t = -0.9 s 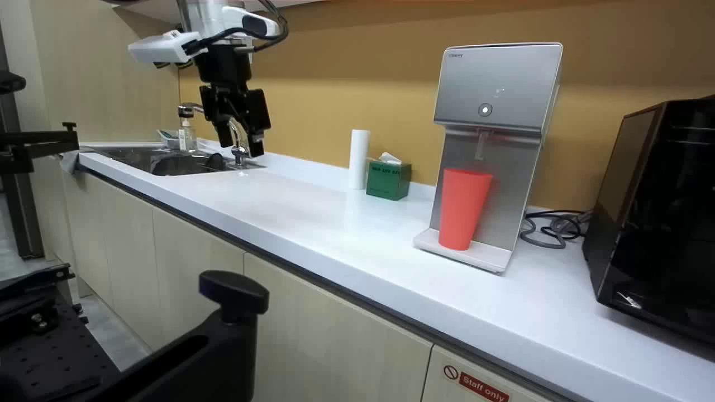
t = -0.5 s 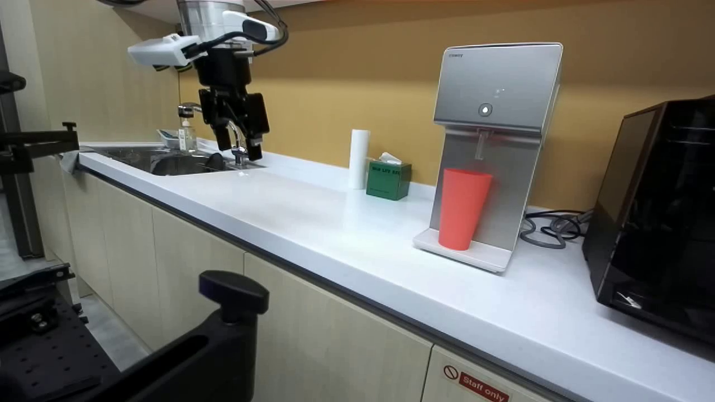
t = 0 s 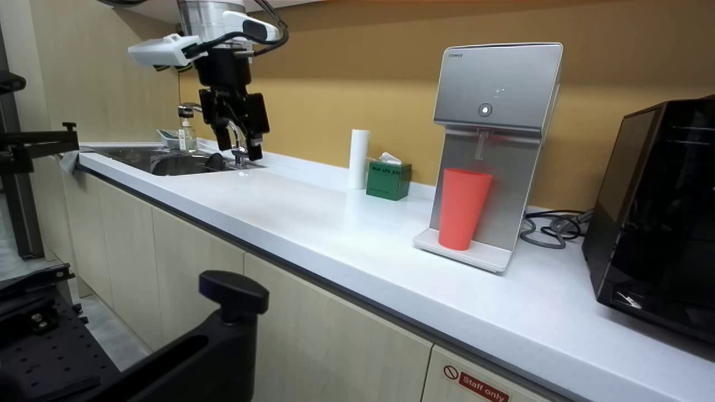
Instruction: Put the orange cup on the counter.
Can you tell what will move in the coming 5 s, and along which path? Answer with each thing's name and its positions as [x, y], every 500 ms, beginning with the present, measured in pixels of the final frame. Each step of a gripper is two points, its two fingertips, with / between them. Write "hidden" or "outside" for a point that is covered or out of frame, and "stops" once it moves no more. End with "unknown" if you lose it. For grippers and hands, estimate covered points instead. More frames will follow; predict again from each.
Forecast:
gripper: [256, 160]/[227, 152] [295, 147]/[266, 143] [363, 144]/[334, 144] [398, 149]/[368, 150] [400, 154]/[370, 152] [409, 160]/[377, 156] [456, 142]/[415, 142] [455, 144]/[415, 143] [450, 159]/[412, 153] [466, 180]/[424, 174] [482, 208]/[438, 200]

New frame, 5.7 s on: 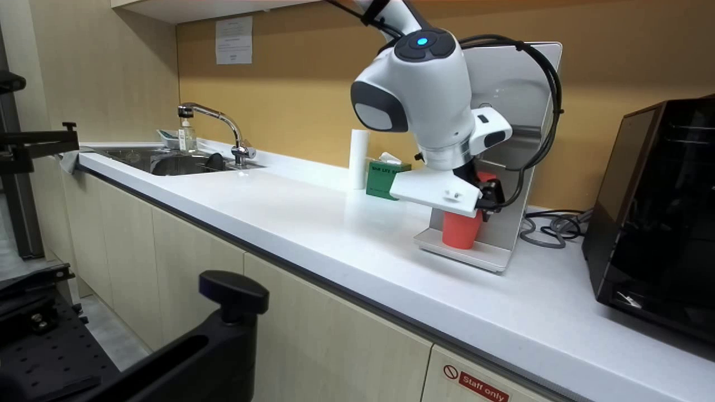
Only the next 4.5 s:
orange plastic cup: [467, 208] [468, 208] [466, 210] [452, 202] [437, 214] [423, 227] stops
gripper: [486, 219]/[444, 210] [482, 222]/[448, 214] [481, 222]/[447, 215] [466, 213]/[432, 205] [444, 227]/[415, 214] [434, 244]/[405, 230] [432, 247]/[402, 234] [431, 249]/[393, 233] [398, 241]/[366, 228] [349, 232]/[326, 219]

